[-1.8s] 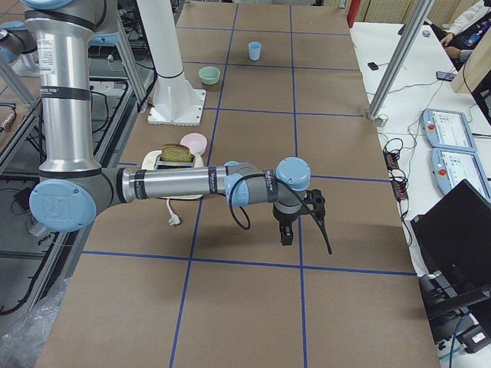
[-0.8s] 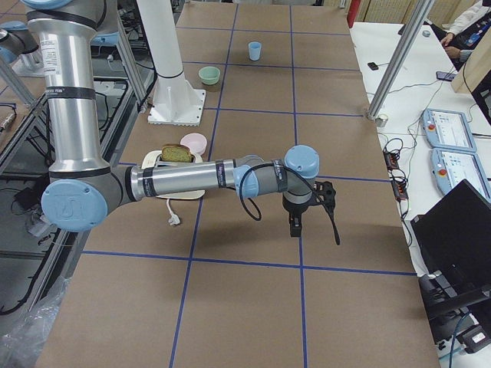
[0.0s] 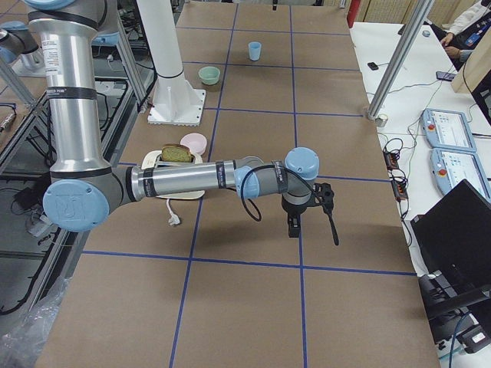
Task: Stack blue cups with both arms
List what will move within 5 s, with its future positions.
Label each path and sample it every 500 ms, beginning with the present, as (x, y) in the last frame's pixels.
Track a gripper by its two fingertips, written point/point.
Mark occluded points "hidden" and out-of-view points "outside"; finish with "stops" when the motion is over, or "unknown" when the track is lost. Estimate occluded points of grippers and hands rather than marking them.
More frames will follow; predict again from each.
light blue cup: (255, 51) (255, 51) (255, 51) (255, 51) (255, 51) (255, 51) (255, 51) (255, 51) (258, 51) (261, 52) (271, 58)
robot's left gripper: (275, 3)/(275, 9) (270, 19)/(270, 24) (267, 26)/(267, 32) (264, 31)/(263, 37) (261, 36)/(259, 41) (258, 40)/(257, 44) (257, 43)/(257, 45) (258, 44)/(257, 45) (258, 44)/(258, 44) (262, 44)/(262, 45) (273, 48)/(273, 48)

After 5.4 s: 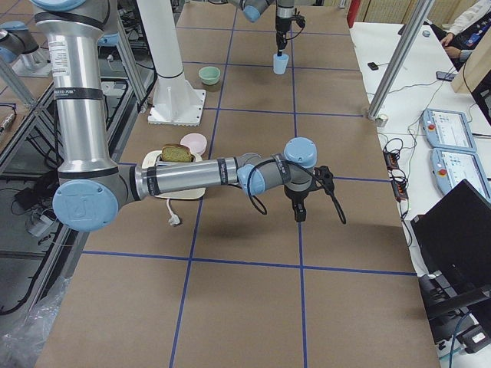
light blue cup: (280, 64) (277, 77) (274, 91) (271, 101) stops
robot's left gripper: (280, 56)/(280, 57) (278, 74)/(278, 74) (272, 88)/(272, 88) (271, 93)/(271, 94) (271, 93)/(271, 95) (272, 83)/(274, 91) (278, 62)/(280, 69) (292, 42)/(292, 50) (294, 37)/(295, 44) stops
robot's right gripper: (292, 195)/(298, 217) (289, 174)/(297, 196) (279, 153)/(289, 172) (274, 148)/(284, 167) (273, 148)/(284, 167) (268, 150)/(278, 169) (252, 157)/(262, 175) (243, 163)/(255, 179) (237, 165)/(248, 178) (234, 167)/(245, 179) (232, 169)/(242, 179)

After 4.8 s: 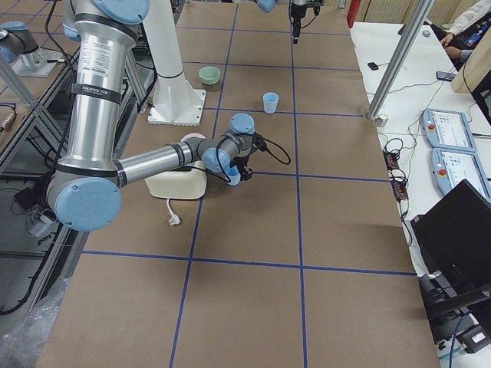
light blue cup: (232, 173) (232, 173) (236, 167) (251, 151) (266, 135) (274, 114) (280, 90) (278, 87) (276, 87) (273, 88) (272, 89)
robot's right gripper: (233, 168)/(243, 180) (234, 171)/(240, 179) (238, 176)/(239, 176) (248, 168)/(248, 168) (271, 140)/(271, 141) (280, 112)/(280, 113) (282, 93)/(282, 94) (280, 89)/(281, 90) (277, 90)/(277, 90) stops

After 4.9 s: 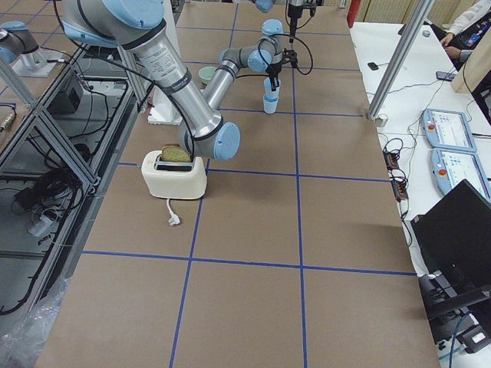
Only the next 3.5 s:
light blue cup: (272, 88) (271, 92) (271, 97) (271, 100) hidden hidden hidden (271, 100)
robot's left gripper: (292, 35)/(291, 43) (292, 35)/(291, 42) (292, 34)/(292, 41) (297, 27)/(295, 34) (302, 13)/(299, 21) outside/(300, 7) outside outside
robot's right gripper: (274, 91)/(274, 91) (272, 89)/(273, 94) (272, 82)/(275, 95) (291, 85)/(294, 99) (313, 104)/(317, 119) (320, 138)/(325, 155) (309, 179)/(314, 201) (291, 205)/(292, 230)

